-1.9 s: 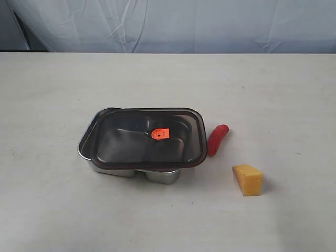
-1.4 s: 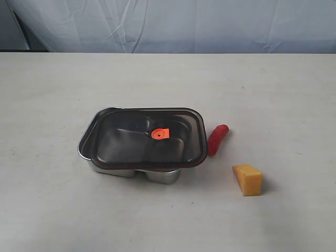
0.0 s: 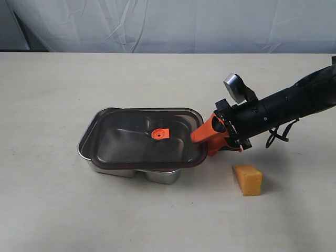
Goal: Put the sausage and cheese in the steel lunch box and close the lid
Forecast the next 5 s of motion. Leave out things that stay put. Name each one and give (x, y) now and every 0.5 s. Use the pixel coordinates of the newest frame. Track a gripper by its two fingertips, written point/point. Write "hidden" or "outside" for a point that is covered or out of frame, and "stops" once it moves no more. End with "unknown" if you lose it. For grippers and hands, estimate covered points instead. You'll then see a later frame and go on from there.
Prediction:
tinted lid with orange valve: (149, 138) (147, 136) (148, 110) (155, 63) (194, 46) (195, 54) (196, 63) (196, 70) (201, 83) (207, 93) (207, 93)
robot's right gripper: (192, 139)/(201, 149) (193, 140)/(197, 145) (192, 99)/(195, 103) (192, 50)/(195, 55) (231, 44)/(237, 44) (232, 37)/(238, 32) (218, 64)/(221, 57) (218, 90)/(221, 83) (217, 104)/(224, 89) (221, 99)/(236, 93) (220, 129)/(237, 127)

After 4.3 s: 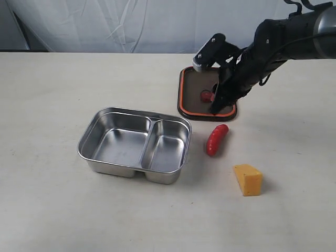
red sausage: (217, 140) (217, 140) (217, 140) (217, 140) (187, 127) (158, 113) (138, 128) (122, 150) stops
robot's right gripper: (215, 101)/(225, 89) (235, 135)/(252, 131) (210, 135)/(229, 136) (205, 132)/(228, 134) (212, 147)/(227, 148) (153, 107)/(168, 108) (121, 126)/(136, 125) (122, 127)/(143, 124) (152, 127)/(174, 119) (187, 126)/(209, 117) (226, 156)/(253, 150)

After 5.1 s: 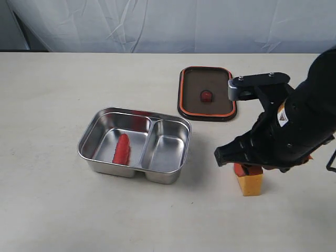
yellow cheese wedge: (248, 180) (248, 180) (248, 180) (248, 180) (248, 180) (222, 143) (192, 132) (173, 144) (167, 156) (166, 159) (166, 159)
robot's right gripper: (240, 168)/(268, 161) (245, 174)/(271, 165) (239, 174)/(264, 169) (240, 179)/(263, 172) (243, 186)/(261, 180) (229, 152)/(249, 150) (177, 125)/(196, 123) (170, 139)/(187, 136) (170, 125)/(199, 121) (242, 85)/(271, 88) (241, 110)/(268, 112)

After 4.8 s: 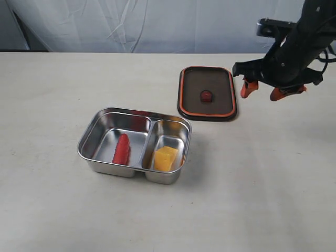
tinted lid with orange valve: (207, 93) (207, 93) (207, 93) (209, 91) (212, 88) (209, 82) (208, 85) (212, 95) (204, 96) (184, 96) (158, 97)
robot's left gripper: outside outside outside outside outside outside outside outside outside (56, 57)/(57, 54) (94, 74)/(102, 57)
robot's right gripper: (244, 96)/(273, 99) (235, 103)/(261, 106) (227, 97)/(252, 101) (228, 108)/(246, 111) (238, 117)/(243, 118) (248, 93)/(255, 93) (250, 102)/(257, 102) (254, 120)/(262, 121) (254, 119)/(262, 119) (230, 118)/(236, 117) (208, 116)/(214, 114)

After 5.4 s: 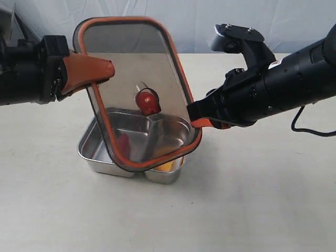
tinted lid with orange valve: (137, 93) (132, 94) (107, 69) (105, 58) (114, 87) (122, 98) (125, 108) (122, 119) (128, 127) (129, 136) (127, 148)
yellow cheese wedge: (166, 159) (166, 159) (166, 159) (166, 159) (166, 159) (166, 159) (166, 159) (166, 159) (164, 164) stops
steel two-compartment lunch box: (135, 144) (135, 144) (135, 144) (135, 144) (135, 144) (135, 144) (135, 144) (135, 144) (135, 148) (135, 149) (134, 151)
robot's left gripper: (106, 73)/(110, 69) (103, 76)/(108, 72) (58, 54)/(66, 60) (82, 42)/(87, 53) (110, 90)/(111, 100) (123, 90)/(124, 99) (124, 115)/(125, 123) (127, 130)/(127, 138) (136, 149)/(135, 159) (138, 157)/(135, 175) (141, 152)/(135, 182)
robot's right gripper: (194, 120)/(200, 118) (192, 128)/(211, 121) (240, 100)/(266, 92) (248, 119)/(273, 109) (277, 98)/(306, 89) (299, 106)/(329, 96) (300, 110)/(331, 100) (301, 111)/(331, 101) (301, 111)/(332, 101) (302, 113)/(332, 103) (302, 114)/(333, 104)

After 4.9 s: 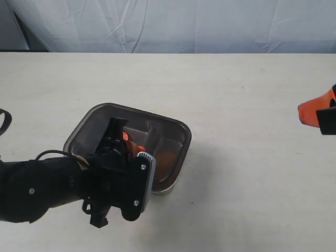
tinted lid with orange valve: (128, 147) (127, 150) (127, 154) (127, 156) stops
yellow cheese wedge: (163, 165) (162, 172) stops
steel two-compartment lunch box: (134, 150) (134, 156) stops
robot's left gripper: (140, 154)/(134, 183) (141, 145)/(136, 177) (143, 162)/(136, 196) (144, 168)/(136, 204) (43, 90)/(43, 90) outside (107, 71)/(108, 71) (89, 141)/(89, 142) (26, 160)/(27, 160) (34, 175)/(34, 175) (61, 168)/(61, 168)
robot's right gripper: (302, 113)/(332, 104) (302, 114)/(333, 104) (302, 114)/(333, 104) (303, 114)/(333, 104) (298, 105)/(329, 98) (296, 101)/(327, 95) (300, 101)/(331, 93) (303, 100)/(334, 92) (303, 102)/(334, 94) stops

